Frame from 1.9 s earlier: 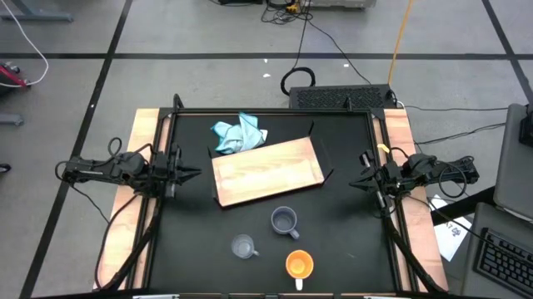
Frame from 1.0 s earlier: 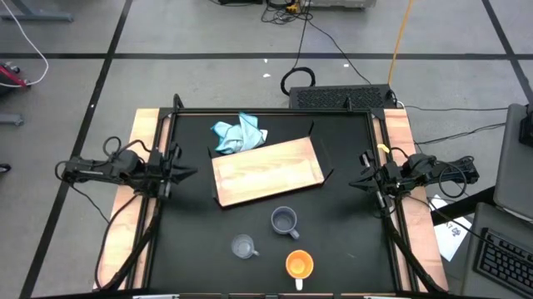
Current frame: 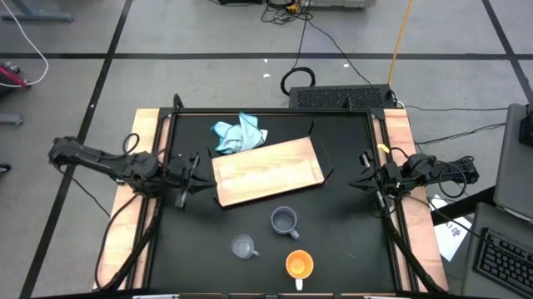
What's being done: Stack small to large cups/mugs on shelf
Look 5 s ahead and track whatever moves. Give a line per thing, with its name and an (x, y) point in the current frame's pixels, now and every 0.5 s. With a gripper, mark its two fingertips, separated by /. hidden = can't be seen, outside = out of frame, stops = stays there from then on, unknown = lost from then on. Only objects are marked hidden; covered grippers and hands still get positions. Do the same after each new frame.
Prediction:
left gripper: (217, 184)/(216, 186) (222, 193)/(221, 196) (227, 203)/(227, 206) (237, 215)/(236, 217) (248, 229)/(247, 231) (250, 239)/(248, 241) (249, 243)/(247, 245) (248, 246)/(245, 248) (248, 248)/(246, 250) (247, 243)/(242, 250) (246, 241)/(237, 251)

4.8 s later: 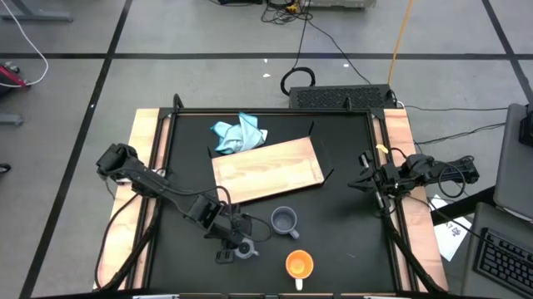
small clear plastic cup: (243, 247) (243, 247) (243, 247) (243, 247) (243, 247) (243, 247) (242, 249) (238, 250) (240, 237) (241, 222) (243, 208)
left gripper: (245, 237)/(237, 251) (247, 243)/(237, 251) (245, 241)/(236, 250) (247, 244)/(236, 251) (247, 246)/(236, 252) (247, 246)/(236, 252) (241, 245)/(237, 248) (236, 244)/(232, 246) (236, 231)/(232, 233) (236, 216)/(232, 218) (238, 202)/(234, 203)

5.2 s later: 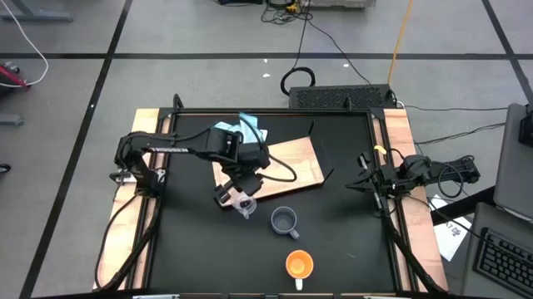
small clear plastic cup: (244, 203) (242, 195) (240, 187) stops
left gripper: (238, 196)/(234, 198) (236, 188)/(233, 190) (235, 180)/(231, 182) (234, 179)/(231, 181) (235, 179)/(232, 181) (236, 179)/(232, 180) (236, 179)/(232, 181) (236, 179)/(232, 181) (238, 183)/(234, 185) (238, 185)/(235, 187) (242, 180)/(232, 187)

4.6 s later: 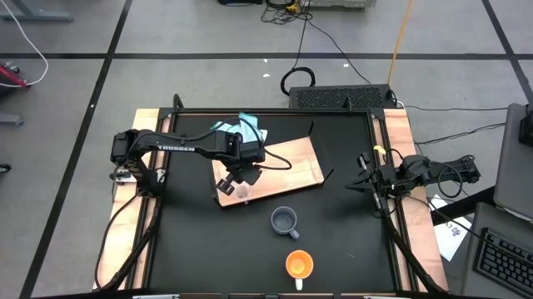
left gripper: (238, 185)/(235, 187) (243, 179)/(231, 187) (239, 185)/(228, 195) (235, 191)/(226, 204) (232, 198)/(223, 213) (229, 201)/(224, 210) (227, 207)/(225, 209) (221, 199)/(220, 202) (215, 191)/(215, 194) (210, 179)/(210, 181) (206, 179)/(206, 182)

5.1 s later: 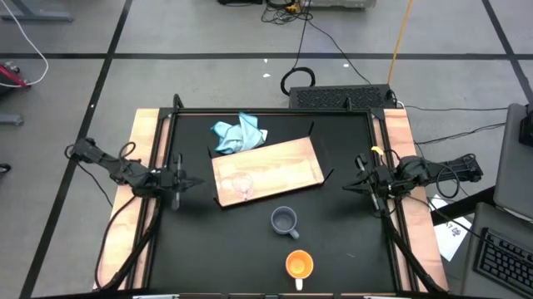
right gripper: (342, 187)/(342, 189) (342, 187)/(342, 189) (342, 187)/(342, 189) (342, 186)/(342, 189) (333, 188)/(334, 190) (316, 190)/(316, 193) (300, 200)/(301, 203) (293, 201)/(296, 209) (288, 200)/(294, 213) (284, 203)/(292, 214) (283, 207)/(292, 215)

